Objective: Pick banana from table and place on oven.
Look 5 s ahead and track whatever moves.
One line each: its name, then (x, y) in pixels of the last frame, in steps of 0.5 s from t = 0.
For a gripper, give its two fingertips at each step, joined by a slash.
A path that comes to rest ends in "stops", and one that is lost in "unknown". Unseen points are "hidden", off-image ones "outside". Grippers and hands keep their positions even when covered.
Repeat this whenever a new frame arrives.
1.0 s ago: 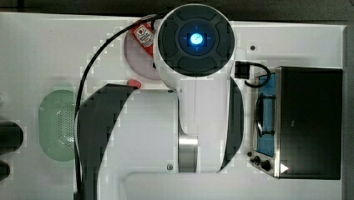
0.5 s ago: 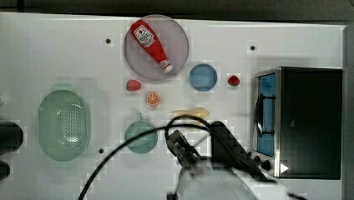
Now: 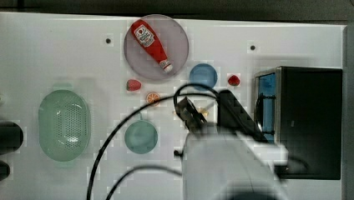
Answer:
peeled toy banana: (193, 117) hidden (193, 117) (193, 117) (194, 118) (198, 117) (195, 108) (229, 102) (286, 117) (306, 130) hidden
gripper: (213, 141)/(189, 108) (199, 134)/(183, 112) (207, 128)/(194, 108) (205, 129)/(193, 110) (199, 124)/(192, 115) (201, 122)/(197, 114) (204, 112)/(197, 102) (239, 106)/(230, 94) (305, 127)/(298, 114) (323, 143)/(316, 133) (319, 142)/(310, 130)

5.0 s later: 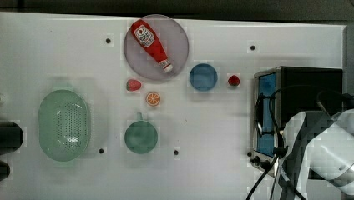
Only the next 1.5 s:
gripper: (320, 141)/(309, 128) (325, 138)/(305, 114) (279, 128)/(255, 106) (169, 136)/(136, 111)

